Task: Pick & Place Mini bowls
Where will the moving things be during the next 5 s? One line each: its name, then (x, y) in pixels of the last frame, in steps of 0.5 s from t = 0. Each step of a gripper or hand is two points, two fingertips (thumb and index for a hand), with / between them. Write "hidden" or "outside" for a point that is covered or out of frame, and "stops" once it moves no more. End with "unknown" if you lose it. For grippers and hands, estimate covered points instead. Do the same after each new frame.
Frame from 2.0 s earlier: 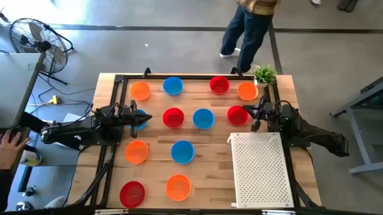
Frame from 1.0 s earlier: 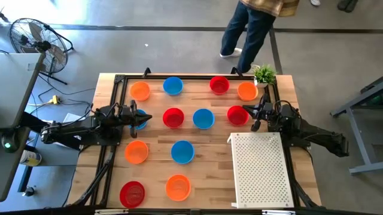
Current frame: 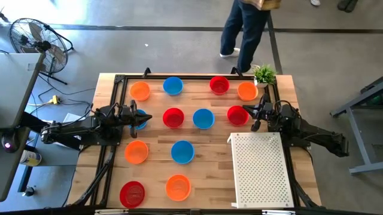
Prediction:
red mini bowl: (238, 116) (238, 116) (238, 116) (238, 116) (238, 116) (238, 116) (238, 116) (235, 116) (235, 116) (236, 106) (246, 117)
robot's right gripper: (242, 106)/(243, 106) (243, 106)/(243, 106) (251, 97)/(251, 97) (239, 89)/(239, 89) (244, 101)/(245, 101) (246, 111)/(251, 110) (243, 112)/(247, 111) (242, 112)/(243, 112) (239, 113)/(240, 113) (243, 105)/(243, 105) (253, 115)/(253, 115)

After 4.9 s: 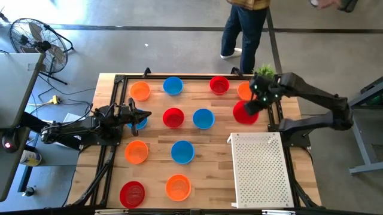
red mini bowl: (245, 113) (250, 138) (256, 162) (262, 179) (267, 190) (270, 194) (268, 196) stops
hand on the right: (320, 3)/(317, 8) outside outside outside outside outside outside outside (247, 27)/(253, 31) (302, 7)/(304, 12) outside
robot's right gripper: (253, 111)/(253, 111) (256, 131)/(256, 131) (263, 153)/(263, 153) (271, 177)/(271, 177) (276, 185)/(276, 185) (278, 189)/(279, 189) (277, 191)/(277, 191) (275, 191)/(277, 190) (275, 189)/(279, 186) (269, 169)/(269, 168) (246, 130)/(246, 130)

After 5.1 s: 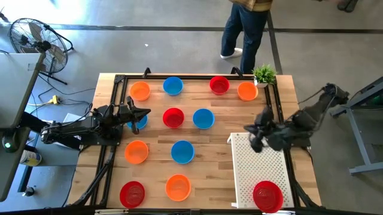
orange mini bowl: (247, 91) (247, 91) (247, 91) hidden hidden hidden hidden hidden (244, 109) stops
robot's right gripper: (243, 127)/(243, 127) (219, 107)/(219, 107) (217, 93)/(217, 93) (234, 93)/(238, 92) (239, 95)/(245, 93) (238, 96)/(244, 94) (238, 99)/(239, 98) (235, 111)/(236, 111) (241, 107)/(245, 104) (249, 105)/(254, 104) (248, 106)/(250, 106)

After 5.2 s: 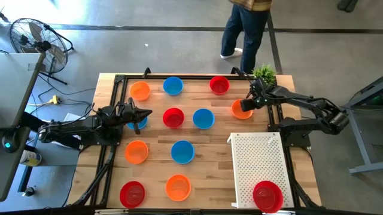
orange mini bowl: (242, 109) (244, 100) (259, 113) (257, 136) (258, 153) (259, 159) (260, 163) (262, 164) stops
robot's right gripper: (248, 106)/(249, 106) (252, 97)/(252, 97) (265, 109)/(265, 109) (263, 130)/(263, 130) (264, 145)/(264, 145) (265, 150)/(265, 150) (266, 154)/(266, 154) (268, 155)/(268, 154) (267, 156)/(268, 156) (266, 157)/(268, 155) (255, 139)/(255, 139)

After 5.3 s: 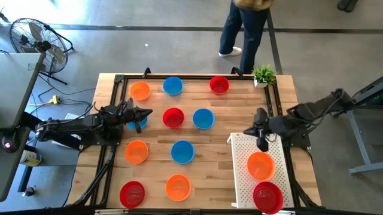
blue mini bowl: (173, 85) (173, 85) (173, 85) (173, 85) (173, 85) (174, 86) (176, 89) (178, 90) (179, 91) (178, 91) (193, 88)
robot's left gripper: (152, 110)/(152, 110) (156, 97)/(156, 97) (162, 79)/(162, 80) (164, 78)/(168, 81) (164, 82)/(167, 83) (165, 83)/(168, 84) (167, 84)/(168, 85) (169, 87)/(170, 88) (170, 87)/(173, 89) (173, 86)/(173, 86) (187, 81)/(187, 81)
robot's right gripper: (243, 133)/(243, 133) (233, 120)/(233, 120) (232, 116)/(232, 116) (232, 116)/(232, 116) (232, 116)/(232, 116) (232, 116)/(232, 116) (232, 117)/(232, 116) (232, 117)/(232, 117) (232, 117)/(232, 117) (231, 116)/(231, 116) (228, 104)/(228, 104)

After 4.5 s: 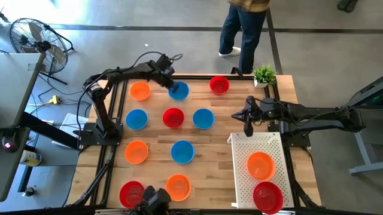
blue mini bowl: (178, 91) (193, 88) (200, 95) (201, 99) (200, 100) (202, 100) (212, 104) (233, 118) (250, 129) (254, 133) (258, 137)
hand on the right: outside outside outside (275, 15)/(279, 18) (251, 24)/(256, 25) outside outside outside outside outside outside
robot's left gripper: (173, 86)/(173, 86) (187, 81)/(187, 81) (196, 89)/(196, 89) (197, 90)/(197, 90) (197, 92)/(197, 92) (197, 92)/(198, 93) (192, 81)/(194, 84) (190, 90)/(190, 91) (191, 93)/(191, 94) stops
robot's right gripper: (231, 116)/(231, 116) (228, 104)/(228, 104) (221, 106)/(221, 101) (214, 107)/(212, 102) (210, 108)/(208, 104) (210, 109)/(209, 109) (214, 111)/(214, 111) (233, 121)/(233, 121) (252, 142)/(252, 142) (255, 144)/(255, 144) (254, 148)/(255, 147)

